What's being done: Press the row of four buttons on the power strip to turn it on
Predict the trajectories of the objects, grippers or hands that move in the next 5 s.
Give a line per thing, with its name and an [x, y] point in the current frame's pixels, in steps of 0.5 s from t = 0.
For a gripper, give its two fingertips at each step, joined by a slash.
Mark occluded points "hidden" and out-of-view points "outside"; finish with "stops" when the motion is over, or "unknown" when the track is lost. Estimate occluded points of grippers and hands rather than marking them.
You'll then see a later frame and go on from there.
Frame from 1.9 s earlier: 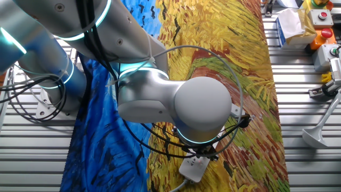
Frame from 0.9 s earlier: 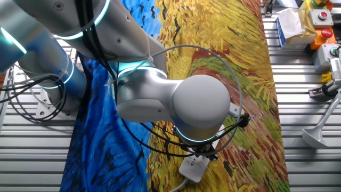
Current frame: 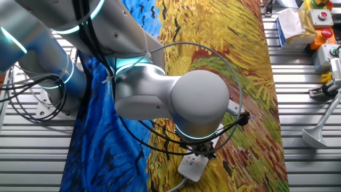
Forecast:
robot gripper: [198, 161]/[201, 161] [198, 161]/[201, 162] [198, 161]/[201, 162] [198, 161]/[201, 162] [199, 157]/[202, 157] [201, 151]/[203, 152] [202, 153]/[204, 154] [202, 156]/[205, 156] [202, 158]/[205, 159] stops

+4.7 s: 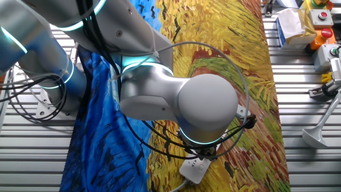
robot gripper: [202, 161]/[205, 161] [202, 161]/[205, 162] [202, 162]/[205, 163] [202, 160]/[205, 160] [202, 156]/[205, 156] [202, 154]/[205, 154] [204, 152]/[207, 153] [211, 146]/[214, 147] [214, 143]/[217, 143] [210, 143]/[213, 143] [210, 146]/[212, 147]

